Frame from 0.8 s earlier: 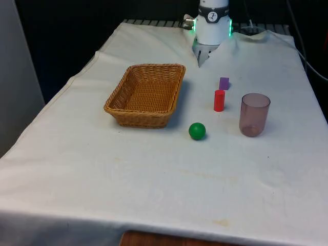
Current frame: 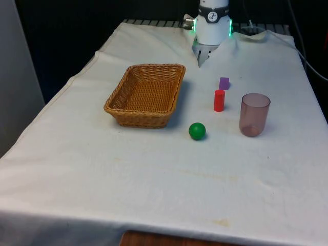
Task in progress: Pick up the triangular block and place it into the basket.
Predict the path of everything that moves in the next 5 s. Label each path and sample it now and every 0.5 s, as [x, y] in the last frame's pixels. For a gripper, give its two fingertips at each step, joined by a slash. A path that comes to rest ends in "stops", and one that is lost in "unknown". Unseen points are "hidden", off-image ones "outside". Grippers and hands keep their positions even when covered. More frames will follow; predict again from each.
black robot gripper: outside outside outside [210, 23]/[243, 27] [212, 29]/[245, 33] [214, 37]/[246, 41] [215, 50]/[246, 54] [216, 60]/[246, 64] [215, 68]/[244, 72] [212, 74]/[241, 78] [210, 78]/[234, 82]

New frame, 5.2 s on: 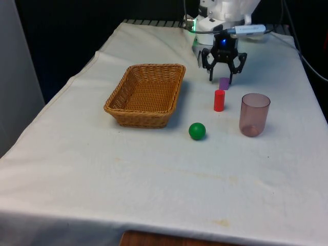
purple triangular block: [224, 84] [221, 78] [217, 72] [211, 62] [205, 53] [196, 48] [182, 50] [167, 58] [154, 74] [149, 88] [145, 94]
black robot gripper: [211, 80]/[230, 84] [213, 77]/[227, 79] [211, 71]/[223, 73] [205, 61]/[217, 64] [199, 52]/[211, 54] [191, 47]/[203, 50] [177, 49]/[189, 52] [162, 57]/[174, 60] [150, 73]/[161, 76] [145, 87]/[160, 91] [141, 88]/[166, 95]

